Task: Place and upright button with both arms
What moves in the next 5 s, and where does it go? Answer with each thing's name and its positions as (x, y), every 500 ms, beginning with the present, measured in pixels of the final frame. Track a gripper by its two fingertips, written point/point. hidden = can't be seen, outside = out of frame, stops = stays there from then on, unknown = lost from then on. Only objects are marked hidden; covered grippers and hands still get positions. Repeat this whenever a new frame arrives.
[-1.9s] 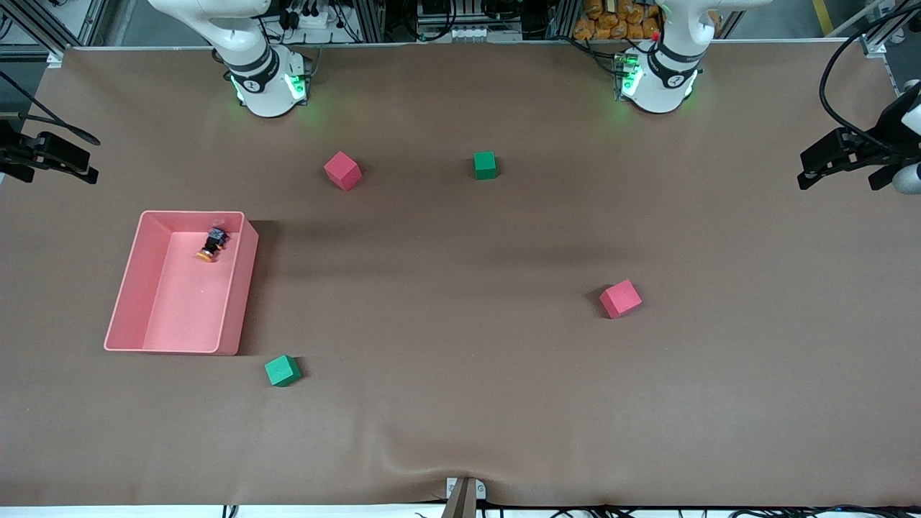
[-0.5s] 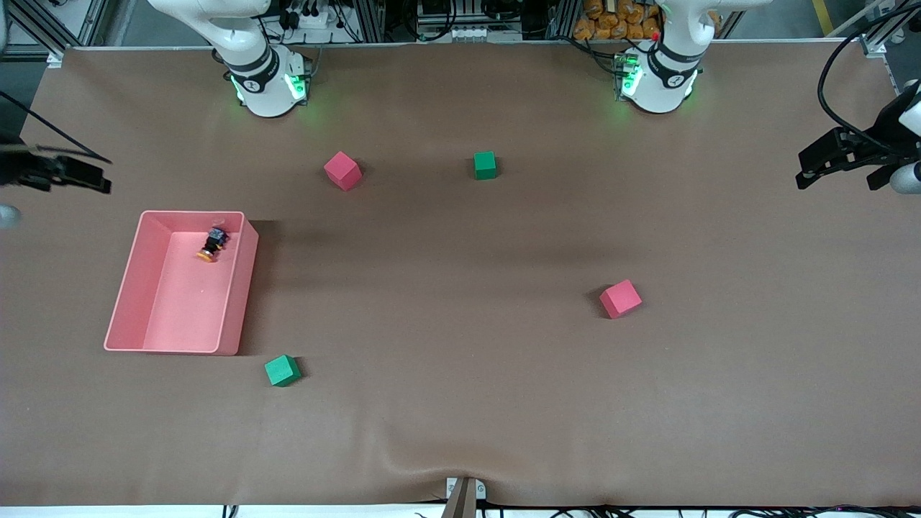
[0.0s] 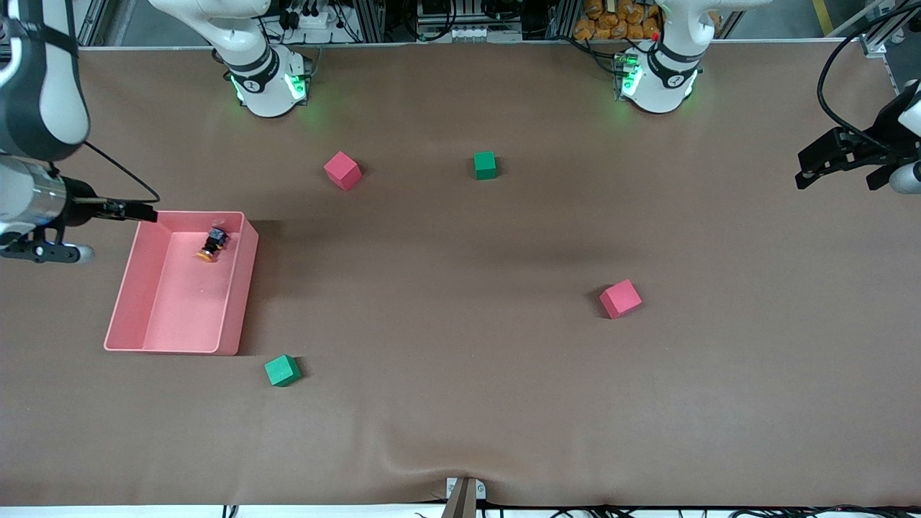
black push button with orange cap: (213, 243) (213, 243) (213, 243) (213, 243) (213, 243) (213, 243) (211, 245) (194, 259) hidden hidden hidden
robot's right gripper: (108, 212)/(153, 216) (146, 227)/(185, 231) (167, 247)/(204, 249) (191, 247)/(225, 249) (193, 244)/(228, 245) (199, 242)/(229, 243) (206, 244)/(222, 244) (191, 260)/(208, 260) (149, 279)/(168, 277) (199, 307)/(219, 299) (341, 315)/(361, 310)

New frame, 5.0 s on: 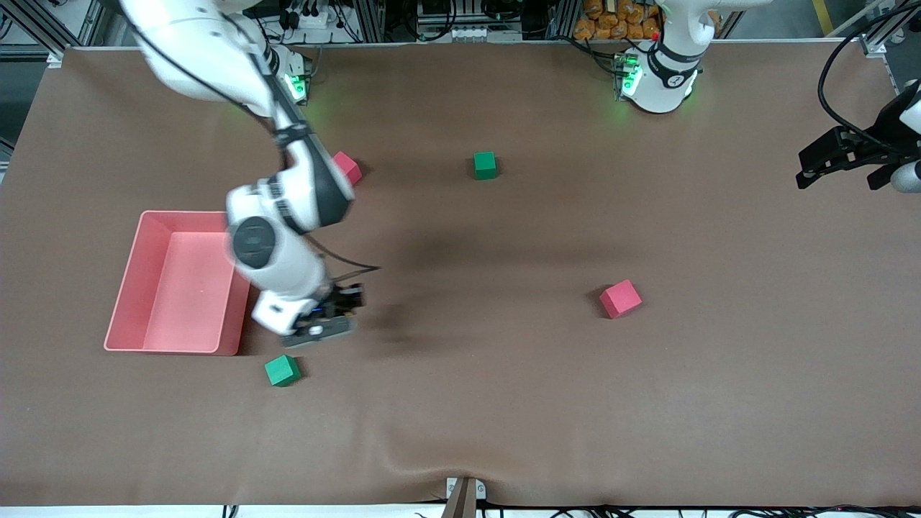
robot's left gripper: (802, 184)/(868, 184) (801, 184)/(868, 184) (799, 184)/(865, 184) (798, 183)/(864, 184) (779, 183)/(841, 186) (735, 193)/(794, 200) (682, 212)/(737, 224) (626, 229)/(678, 240) (590, 237)/(641, 246) (546, 223)/(596, 237) (509, 242)/(556, 257)
robot's right gripper: (335, 316)/(354, 311) (438, 294)/(456, 292) (477, 280)/(494, 278) (464, 282)/(501, 279) (419, 295)/(460, 298) (328, 301)/(372, 305) (241, 277)/(286, 278) (158, 260)/(204, 256) (132, 236)/(180, 231) (75, 198)/(132, 193) (53, 178)/(110, 178)

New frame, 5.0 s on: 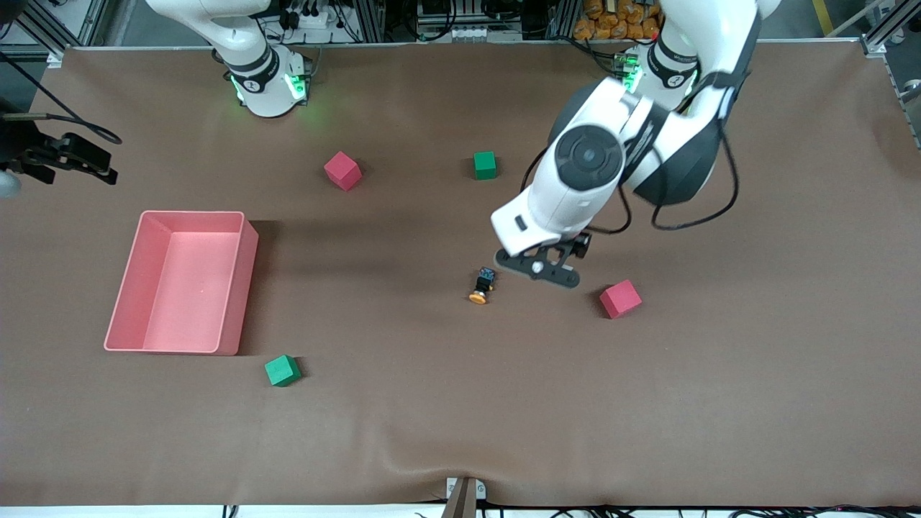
robot's left gripper: (510, 239)/(557, 254) (497, 275)/(541, 288) (478, 282)/(519, 295) (461, 286)/(500, 297) (456, 287)/(493, 298) (459, 285)/(496, 296) (463, 286)/(498, 296) (460, 281)/(490, 289) (467, 280)/(494, 287) (471, 283)/(487, 287) (461, 279)/(479, 279)
robot's right gripper: (54, 178)/(112, 179) (43, 171)/(102, 173) (46, 171)/(105, 174) (40, 175)/(99, 178) (35, 176)/(94, 179) (34, 185)/(93, 189) (29, 179)/(87, 182) (33, 174)/(89, 180) (38, 175)/(96, 179) (31, 177)/(88, 182) (26, 178)/(83, 185)

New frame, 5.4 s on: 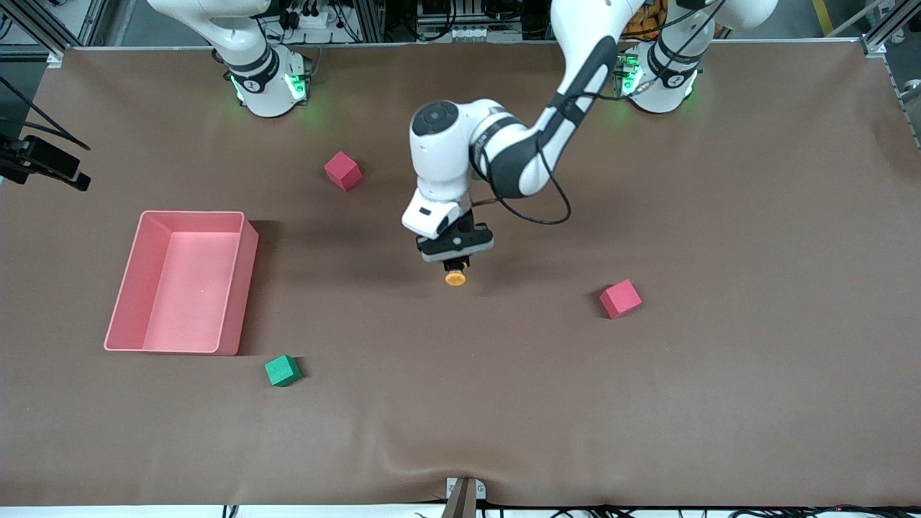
black push button with orange cap: (455, 269) (451, 261) (458, 251) (464, 240) (468, 233) (467, 239) (466, 244) (467, 247) stops
robot's left gripper: (446, 268)/(464, 264) (440, 263)/(457, 256) (453, 257)/(469, 248) (462, 243)/(477, 234) (465, 241)/(480, 232) (465, 249)/(480, 241) (463, 255)/(478, 249) (464, 257)/(479, 251) (470, 262)/(485, 255) stops

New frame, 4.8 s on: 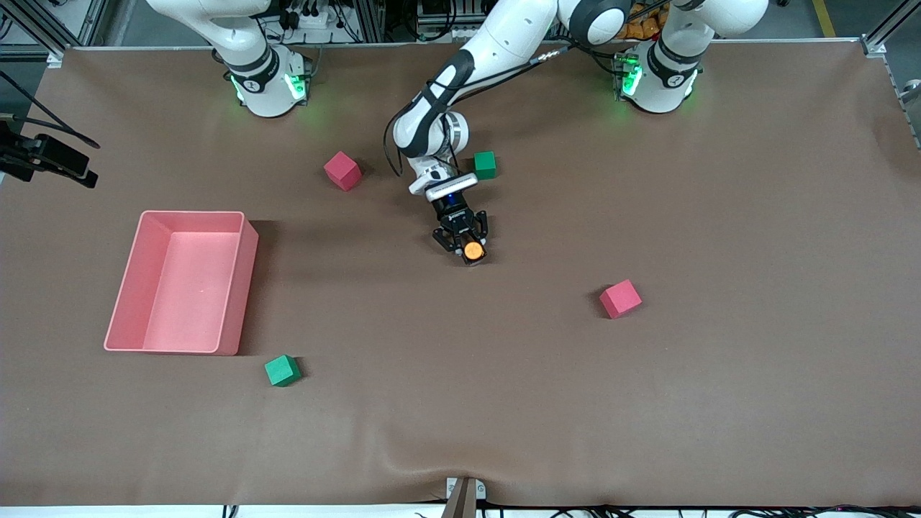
robot's left gripper: (470, 263)/(485, 257) (467, 264)/(487, 255) (457, 262)/(489, 248) (447, 256)/(480, 241) (446, 236)/(479, 217) (443, 225)/(477, 203) (450, 229)/(488, 203) (483, 223)/(525, 194) (536, 225)/(584, 196) (621, 220)/(675, 196) (717, 220)/(776, 207)

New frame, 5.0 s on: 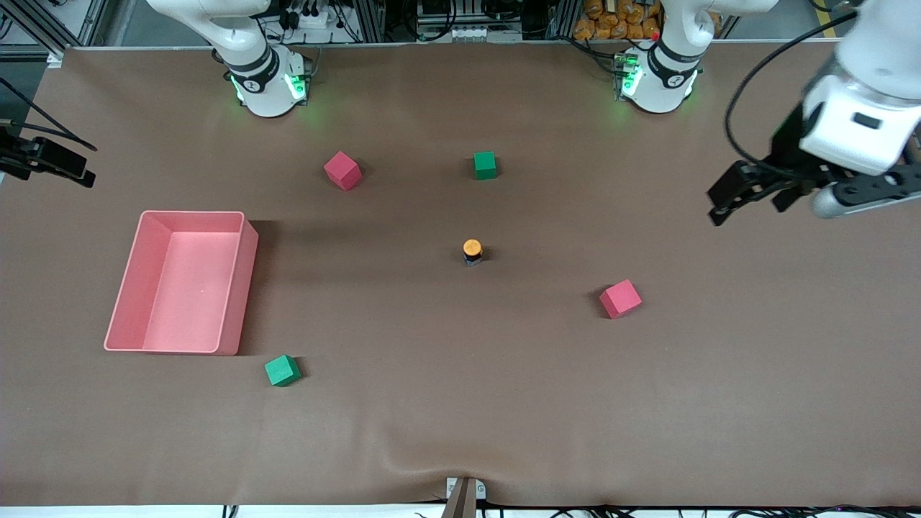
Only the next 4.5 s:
robot's left gripper: (713, 221)/(772, 208) (776, 208)/(836, 204) (781, 194)/(840, 193) (775, 195)/(834, 194) (779, 195)/(839, 195) (794, 189)/(853, 190) (799, 175)/(858, 177) (810, 183)/(874, 183) stops

